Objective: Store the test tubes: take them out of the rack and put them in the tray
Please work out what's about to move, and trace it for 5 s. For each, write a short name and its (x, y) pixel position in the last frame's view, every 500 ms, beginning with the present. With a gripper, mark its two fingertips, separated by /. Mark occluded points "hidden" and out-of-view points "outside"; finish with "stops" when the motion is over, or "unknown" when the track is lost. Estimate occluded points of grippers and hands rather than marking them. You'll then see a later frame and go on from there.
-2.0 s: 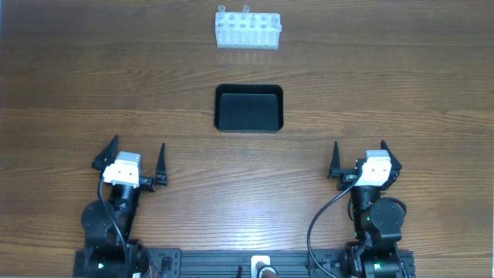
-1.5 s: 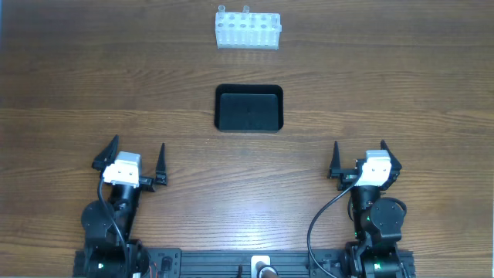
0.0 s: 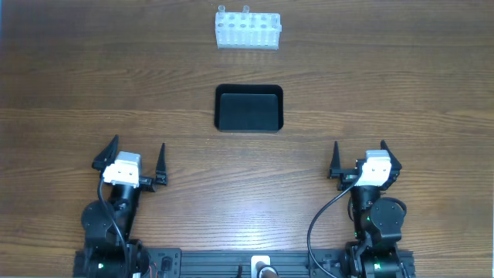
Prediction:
left gripper: (117, 135)/(163, 143) (117, 135)/(163, 143) (112, 128)/(161, 138) (132, 81)/(181, 93) (160, 26)/(206, 38) (191, 12)/(234, 17) (200, 5)/(242, 7) (206, 6)/(239, 8) (214, 10)/(233, 12) (220, 11)/(227, 12) (221, 11)/(228, 12)

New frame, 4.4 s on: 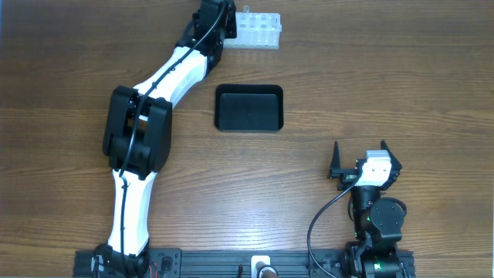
clear test tube: hidden hidden hidden hidden (227, 87) (228, 97) (227, 105) (227, 110) stops
left gripper: (219, 11)/(227, 12) (221, 11)/(227, 12) (221, 8)/(227, 9) outside (224, 74)/(230, 75) (225, 83)/(231, 84) (225, 92)/(231, 93) (223, 95)/(233, 95) (222, 65)/(244, 69) outside (218, 2)/(249, 9)

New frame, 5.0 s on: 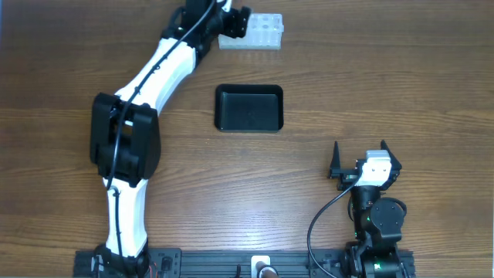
left gripper: (218, 2)/(249, 9) (223, 1)/(252, 6) (228, 0)/(255, 2) (232, 2)/(255, 8) (233, 1)/(254, 4) (237, 5)/(253, 8) (242, 8)/(252, 11) (245, 9)/(251, 11) stops

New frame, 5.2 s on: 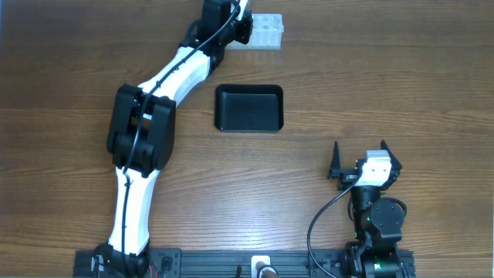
clear test tube: hidden hidden (232, 93) (232, 100) (232, 107) (233, 109) stops
left gripper: (245, 11)/(252, 13) (239, 40)/(245, 41) (232, 69)/(238, 70) (229, 88)/(236, 89) (230, 94)/(236, 95) (229, 93)/(240, 94) (226, 88)/(244, 90) (141, 17)/(193, 18) (107, 72)/(161, 77) (114, 120)/(162, 127) (122, 135)/(167, 141)

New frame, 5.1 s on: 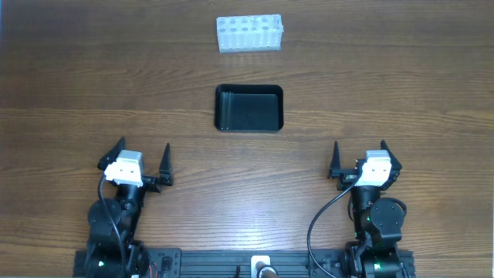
right gripper: (336, 141)/(383, 140) (336, 141)/(383, 139) (336, 141)/(383, 139) (337, 139)/(385, 137) (336, 104)/(385, 102) (291, 65)/(338, 60) (238, 46)/(284, 40) (222, 25)/(271, 22) (226, 23)/(273, 20) (231, 22)/(271, 20) (243, 24)/(268, 22)

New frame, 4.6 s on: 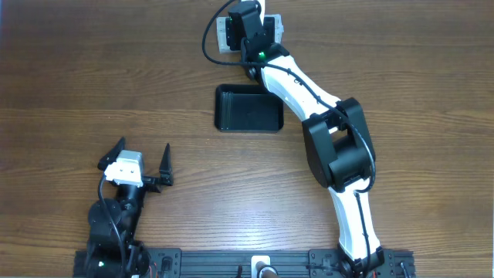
clear test tube: hidden hidden hidden hidden hidden hidden hidden (249, 100) (247, 105) (249, 110) (244, 113)
right gripper: (232, 22)/(270, 20) (246, 24)/(267, 23) (257, 26)/(265, 25) (258, 26)/(264, 25) (258, 26)/(264, 25) (260, 10)/(266, 9) (274, 27)/(281, 26) (253, 76)/(259, 76) (246, 92)/(252, 92) (246, 98)/(252, 98) (244, 99)/(257, 98)

